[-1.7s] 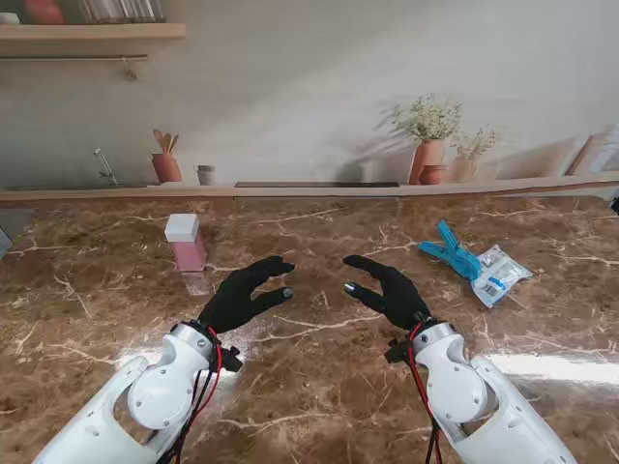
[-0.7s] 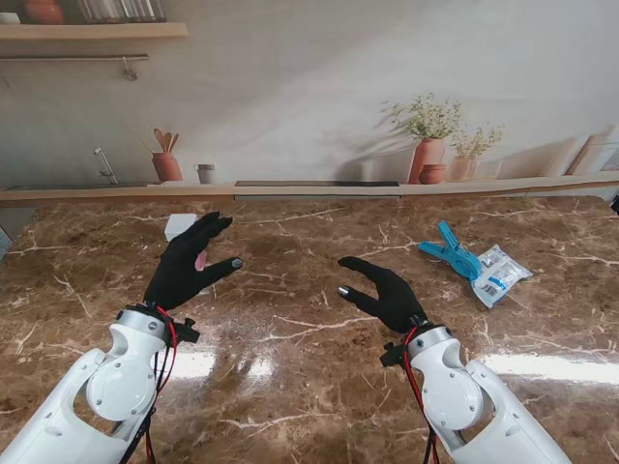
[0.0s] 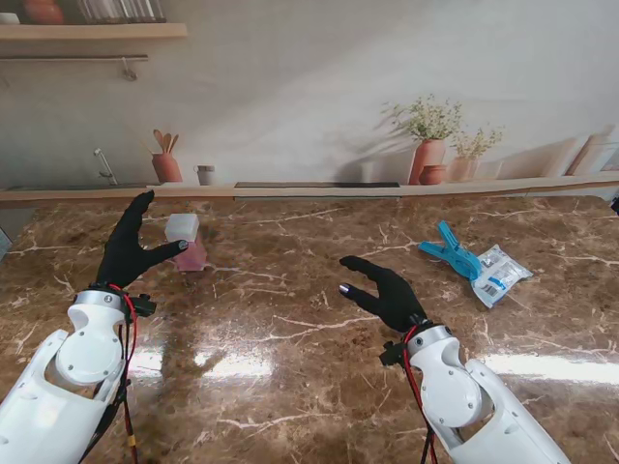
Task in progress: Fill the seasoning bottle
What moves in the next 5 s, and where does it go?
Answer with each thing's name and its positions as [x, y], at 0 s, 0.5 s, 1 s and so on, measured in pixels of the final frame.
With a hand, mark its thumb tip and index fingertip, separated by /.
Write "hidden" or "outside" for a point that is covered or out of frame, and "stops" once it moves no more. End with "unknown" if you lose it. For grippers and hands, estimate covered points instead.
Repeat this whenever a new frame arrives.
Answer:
clear bottle with pink contents: [189, 249] [189, 249] [189, 249] [189, 249] [189, 249] [189, 251] [194, 254] [199, 256] [212, 257] [233, 259] [273, 273]
white square cap: [182, 227] [182, 227] [182, 227] [182, 227] [182, 227] [182, 228] [186, 231] [193, 231] [209, 229] [234, 230] [283, 244]
left robot hand: [187, 245]/[153, 191] [176, 250]/[140, 208] [179, 260]/[145, 222] [188, 261]/[161, 224] [195, 256]/[172, 223] [199, 253]/[177, 224] [206, 254]/[181, 228] [213, 255]/[188, 231] [226, 258]/[204, 231] [246, 263]/[227, 230] [287, 280]/[273, 240]

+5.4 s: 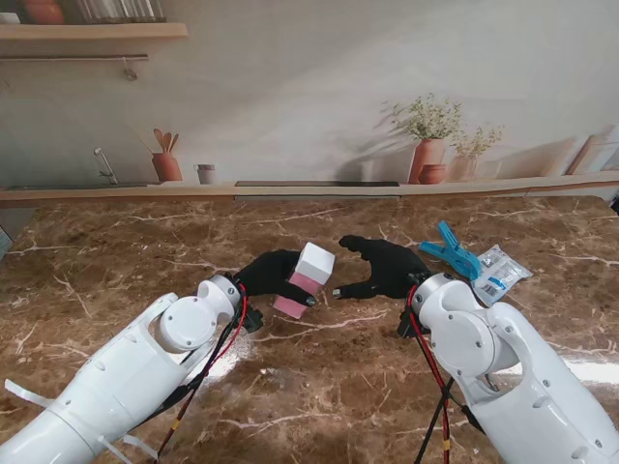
clear bottle with pink contents: [300, 290] [308, 295] [307, 299] [309, 303] stops
white square cap: [315, 263] [326, 267] [326, 273] [326, 278] [326, 278] [327, 274] [329, 276] [330, 276] [329, 278] [326, 283] [331, 276]
left robot hand: [313, 302]/[304, 254] [322, 308]/[315, 258] [323, 314]/[316, 262] [324, 316]/[317, 264] [325, 316]/[317, 264] [325, 314]/[319, 261] [326, 315]/[317, 262] [329, 316]/[320, 262] [330, 317]/[321, 263] [326, 317]/[317, 263] [330, 317]/[324, 262]
right robot hand: [334, 293]/[339, 242] [324, 290]/[326, 244] [321, 291]/[323, 250] [326, 294]/[315, 257] [329, 295]/[309, 256] [319, 304]/[312, 245] [324, 306]/[295, 245] [310, 287]/[319, 252] [319, 294]/[320, 255] [331, 301]/[307, 261] [312, 283]/[321, 231]

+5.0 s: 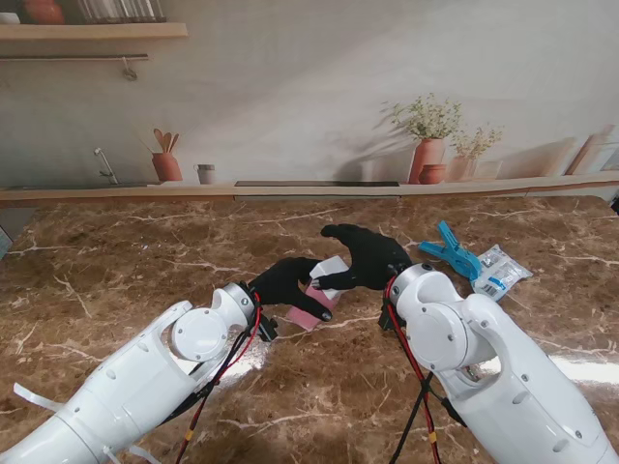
clear bottle with pink contents: [313, 303] [313, 304] [314, 304] [317, 299] [320, 291] [319, 289] [318, 289] [320, 288] [323, 281] [326, 275] [329, 276]
white square cap: [331, 276] [330, 276] [331, 273] [350, 270] [387, 290] [423, 326] [429, 335] [433, 340] stops
left robot hand: [330, 317]/[324, 262] [331, 318]/[323, 263] [331, 318]/[321, 263] [332, 314]/[323, 261] [334, 307]/[323, 258] [334, 304]/[323, 255] [333, 305]/[322, 256] [335, 304]/[322, 254] [338, 295]/[321, 249] [341, 287]/[324, 244] [342, 287]/[325, 245]
right robot hand: [312, 283]/[321, 231] [309, 294]/[320, 253] [322, 297]/[309, 255] [340, 294]/[329, 253] [378, 311]/[371, 275] [418, 343]/[410, 308] [420, 354]/[416, 315] [407, 355]/[415, 305] [395, 342]/[408, 285] [390, 340]/[405, 283] [389, 338]/[405, 282]

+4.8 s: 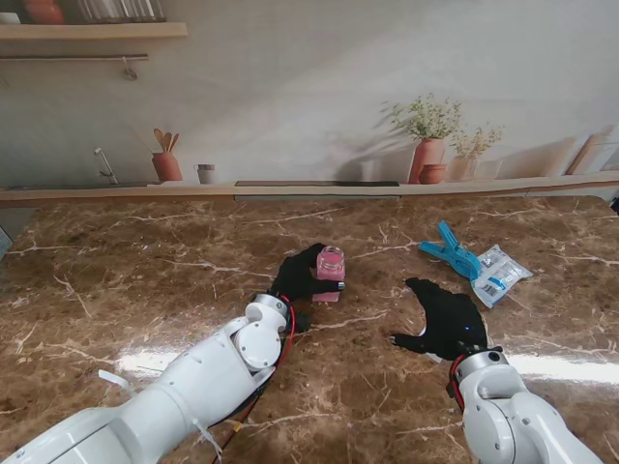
left robot hand: [343, 286]/[325, 245] [340, 288]/[324, 247] [336, 290]/[322, 249] [324, 289]/[314, 242] [311, 287]/[305, 233] [308, 298]/[301, 242] stops
right robot hand: [389, 338]/[405, 281] [389, 339]/[405, 282] [390, 339]/[404, 283] [398, 328]/[413, 272] [407, 315]/[424, 260] [479, 310]/[475, 258] [506, 318]/[484, 267] [508, 310]/[481, 261] [503, 295]/[482, 249] [498, 287]/[475, 245] [499, 290]/[483, 252]

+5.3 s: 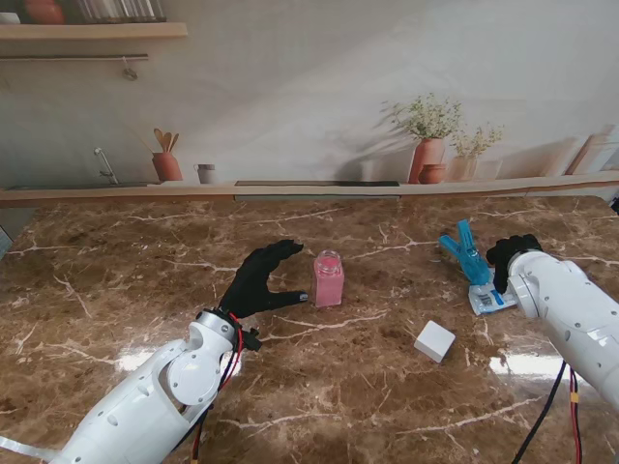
blue plastic clip: [467, 254] [471, 253] [480, 252] [484, 247] [482, 238] [483, 202] [460, 177] [406, 173] [375, 177] [356, 182] [378, 192]
white and blue seasoning packet: [495, 288] [499, 289] [499, 291] [491, 289] [483, 283] [470, 256] [434, 235] [376, 237] [345, 241] [326, 244] [335, 249]
left robot hand: [308, 296]/[303, 246] [308, 295]/[303, 246] [308, 294]/[303, 245] [308, 293]/[304, 244] [309, 292]/[307, 243] [314, 289]/[312, 240] [332, 293]/[328, 243] [353, 298]/[343, 246] [358, 291]/[342, 244] [359, 280]/[336, 241] [354, 277]/[331, 246]
right robot hand: [500, 292]/[487, 255] [500, 295]/[492, 260] [494, 297]/[495, 264] [488, 291]/[496, 262] [486, 276]/[493, 255] [476, 247]/[488, 228] [441, 228]/[459, 210] [385, 231]/[404, 212] [355, 236]/[374, 217] [337, 241]/[355, 222] [342, 250]/[365, 231]

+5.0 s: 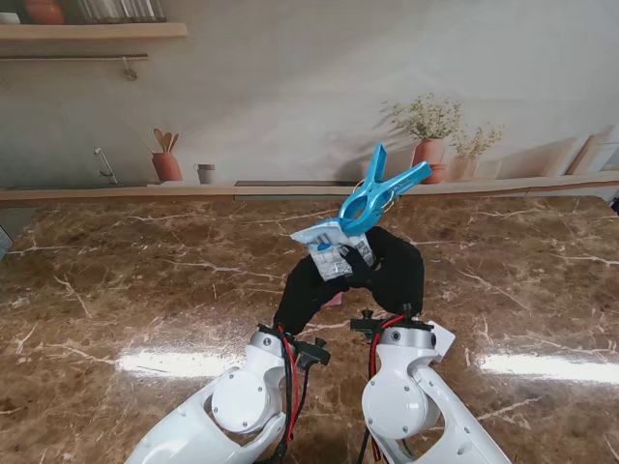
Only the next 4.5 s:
blue plastic clip: [378, 192] [383, 207] [387, 223] [389, 236] [386, 242] [385, 250] [391, 262] [392, 272] stops
white and blue seasoning packet: [335, 249] [335, 259] [333, 269] [332, 275] [325, 275] [321, 276] [326, 282] stops
left robot hand: [354, 277]/[331, 246] [348, 274]/[326, 246] [343, 270]/[321, 246] [339, 267]/[317, 245] [332, 267]/[312, 244] [329, 269]/[309, 245] [334, 277]/[316, 251] stops
right robot hand: [342, 250]/[365, 231] [341, 262]/[365, 244] [340, 275]/[365, 259] [346, 288]/[368, 265] [370, 294]/[391, 238] [389, 304]/[401, 221] [388, 310]/[380, 239] [386, 303]/[374, 249] [381, 301]/[374, 246] [382, 295]/[380, 242]

